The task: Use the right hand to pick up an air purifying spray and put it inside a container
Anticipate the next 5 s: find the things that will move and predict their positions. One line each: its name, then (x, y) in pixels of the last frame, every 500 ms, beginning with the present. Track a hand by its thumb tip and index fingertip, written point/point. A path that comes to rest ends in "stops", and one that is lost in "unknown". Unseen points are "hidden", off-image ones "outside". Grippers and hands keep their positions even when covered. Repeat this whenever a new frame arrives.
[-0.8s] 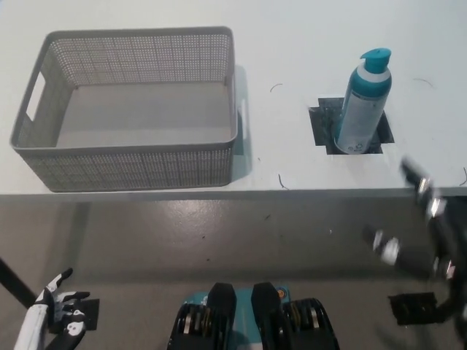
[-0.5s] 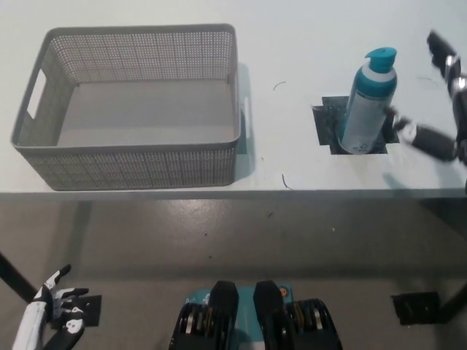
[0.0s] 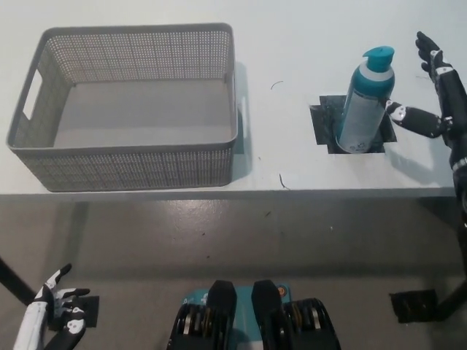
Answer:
teal and white spray can: (366, 103) (364, 93) (370, 85) (381, 65) (343, 0) (229, 0) (153, 74) (121, 122) (115, 121) (112, 122) (110, 123)
left robot hand: (76, 300)/(70, 266) (75, 299)/(71, 266) (70, 298)/(64, 261) (69, 298)/(63, 259) (70, 296)/(65, 258) (72, 294)/(66, 255) (71, 294)/(66, 255) (72, 300)/(67, 261) (73, 305)/(69, 266) (71, 314)/(66, 275) (70, 314)/(65, 275)
right robot hand: (380, 100)/(420, 34) (351, 115)/(390, 82) (353, 115)/(387, 91) (355, 93)/(394, 78) (318, 13)/(355, 0) (215, 27)/(251, 0) (173, 63)/(202, 17) (177, 58)/(211, 11) (220, 27)/(257, 0) (358, 229)/(390, 164) (386, 311)/(415, 259)

